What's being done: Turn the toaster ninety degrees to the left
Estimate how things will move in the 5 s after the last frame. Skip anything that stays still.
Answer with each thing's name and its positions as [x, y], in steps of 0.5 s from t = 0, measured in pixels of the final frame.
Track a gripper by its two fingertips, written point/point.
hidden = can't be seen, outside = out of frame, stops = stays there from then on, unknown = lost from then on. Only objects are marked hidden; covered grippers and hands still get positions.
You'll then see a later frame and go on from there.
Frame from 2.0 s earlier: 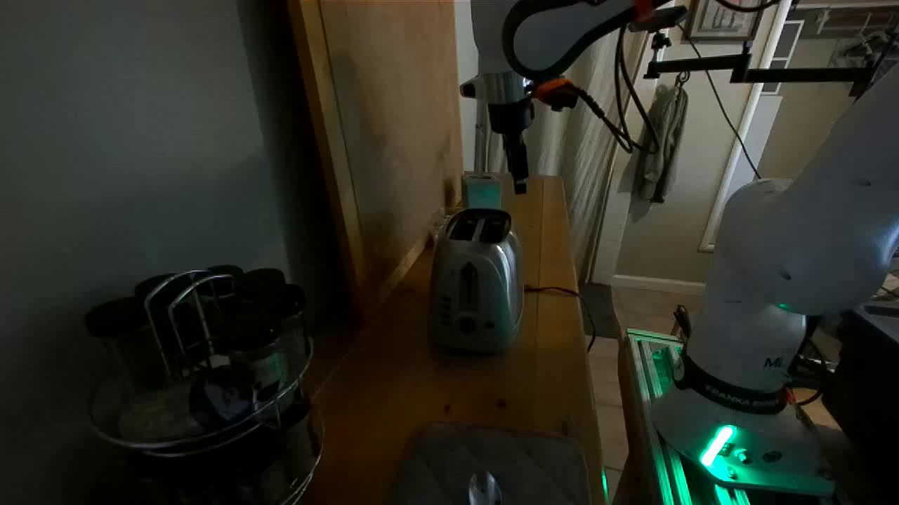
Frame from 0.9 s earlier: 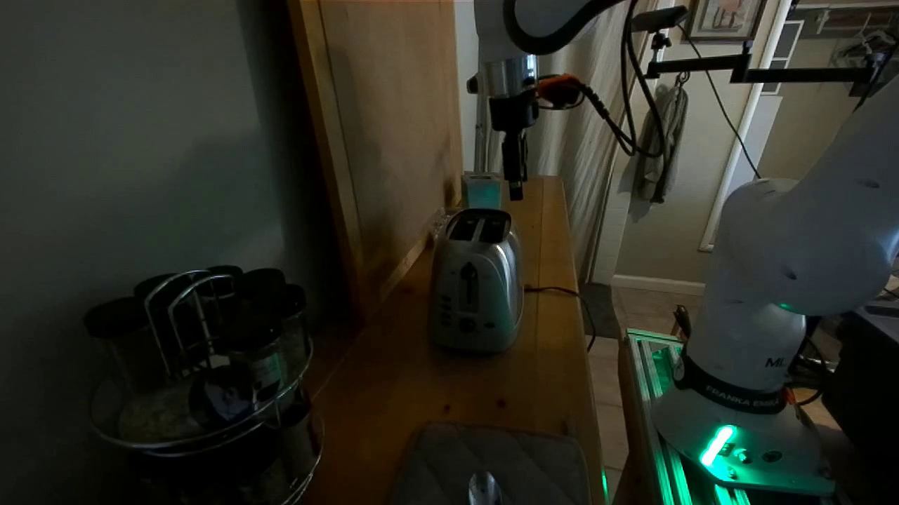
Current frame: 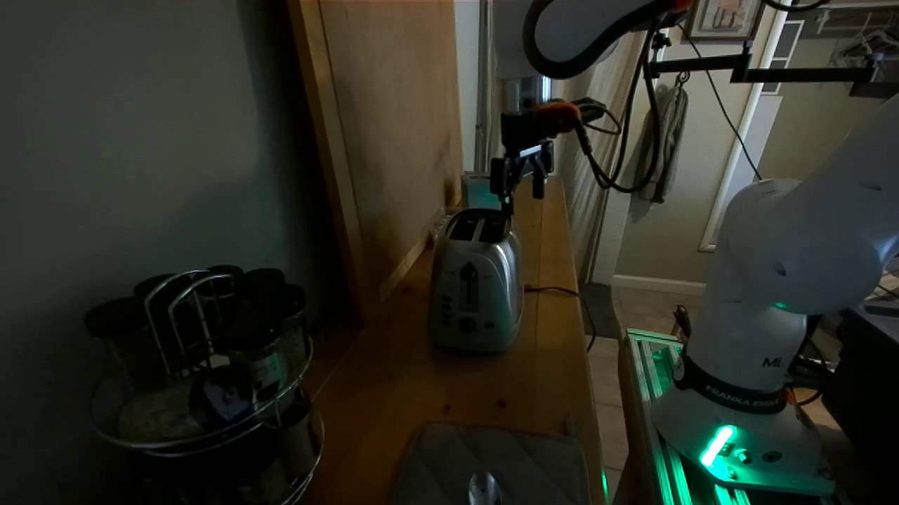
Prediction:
gripper: [537, 197]/[508, 213] [530, 200]/[500, 214] [525, 212]/[494, 224] [520, 223]/[496, 233] [520, 227]/[498, 235] [519, 227]/[501, 233] [518, 227]/[500, 233] [509, 224]/[493, 231] [503, 223]/[491, 232] [500, 222]/[493, 232] [491, 223]/[489, 234]

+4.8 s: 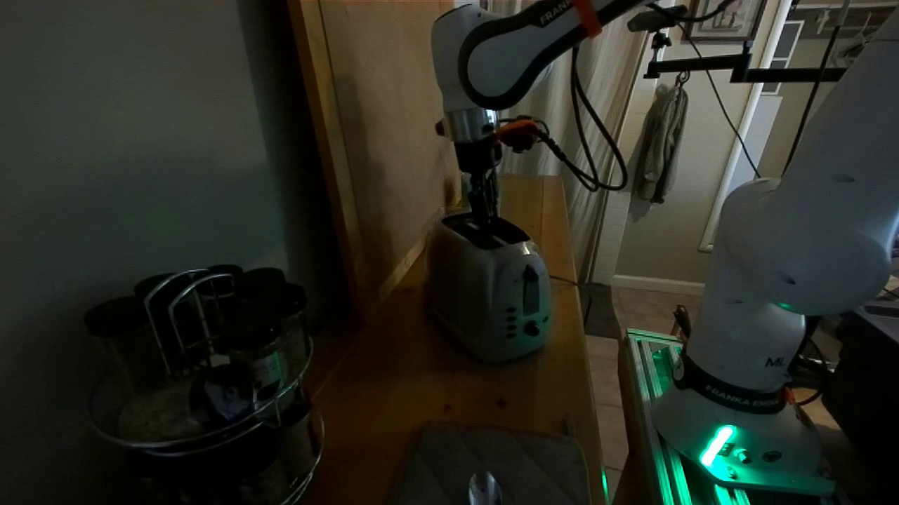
gripper: [493, 223]/[490, 233] [490, 223]/[489, 233] [489, 222]/[490, 233] [480, 224]/[483, 235] [474, 224]/[481, 236] [469, 226]/[479, 237] [468, 226]/[478, 237] [466, 227]/[479, 238] [469, 208]/[494, 228] [474, 189]/[494, 211] [482, 179]/[492, 198]

